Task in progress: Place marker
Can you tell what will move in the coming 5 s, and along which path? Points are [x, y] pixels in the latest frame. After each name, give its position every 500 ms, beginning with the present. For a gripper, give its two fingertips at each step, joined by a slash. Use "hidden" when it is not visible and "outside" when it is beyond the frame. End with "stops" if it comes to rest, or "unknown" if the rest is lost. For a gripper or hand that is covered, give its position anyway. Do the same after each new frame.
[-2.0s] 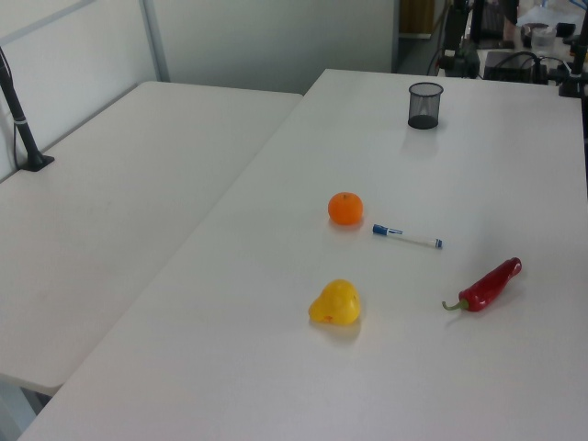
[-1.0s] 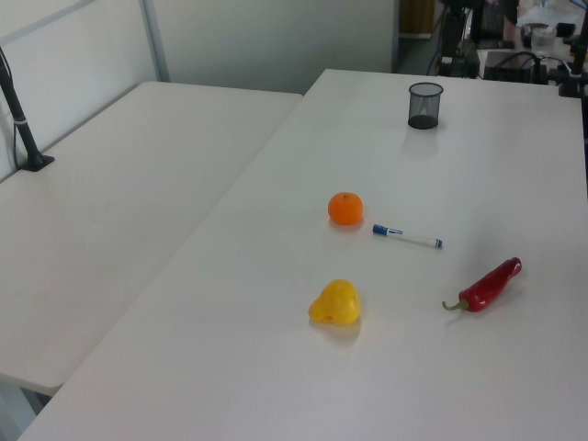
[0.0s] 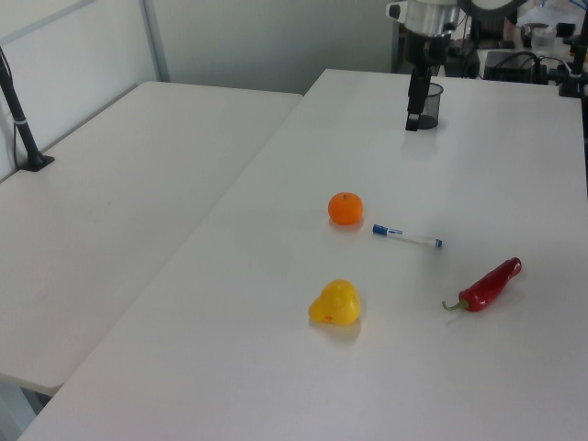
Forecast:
blue and white marker: [407, 236] [407, 236] [407, 236] [407, 236] [407, 236] [407, 236] [407, 233] [404, 218] [411, 161] [421, 119] [425, 86]
black robot gripper: [412, 129]/[411, 118] [409, 179]/[407, 165] [403, 209]/[401, 195] [404, 231]/[401, 218] [400, 238]/[397, 226] [402, 239]/[398, 228] [402, 235]/[400, 231] [399, 219]/[398, 215] [405, 162]/[405, 157] [416, 119]/[416, 114] [419, 84]/[419, 80]

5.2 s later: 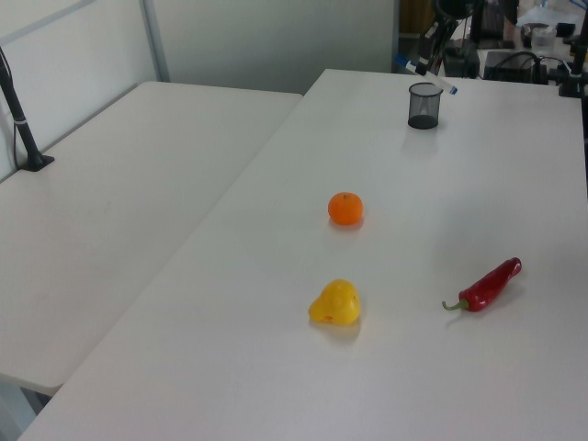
blue and white marker: [426, 75] [432, 38] [433, 31] [432, 43] [425, 58] [416, 74] [414, 87] [423, 100] stops
black robot gripper: [420, 74]/[420, 69] [426, 35]/[426, 30] [429, 28]/[428, 23] [428, 38]/[428, 34] [421, 53]/[421, 49] [412, 68]/[412, 64] [410, 82]/[410, 77] [405, 84]/[410, 73] [416, 60]/[421, 51] [430, 45]/[434, 37] [437, 35]/[438, 28]

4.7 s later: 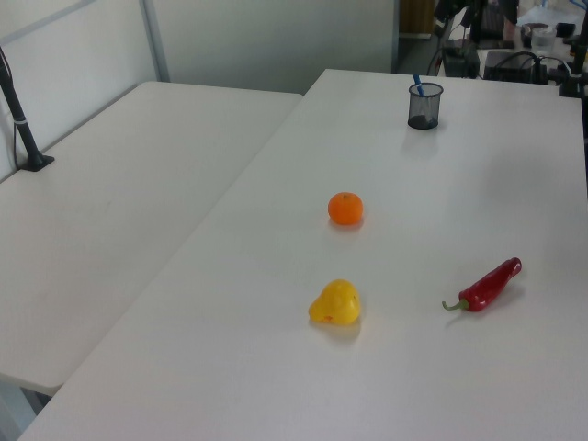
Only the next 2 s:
black robot gripper: [437, 34]/[439, 27] [437, 37]/[436, 30] [433, 59]/[432, 52] [432, 80]/[431, 71] [435, 85]/[433, 76]

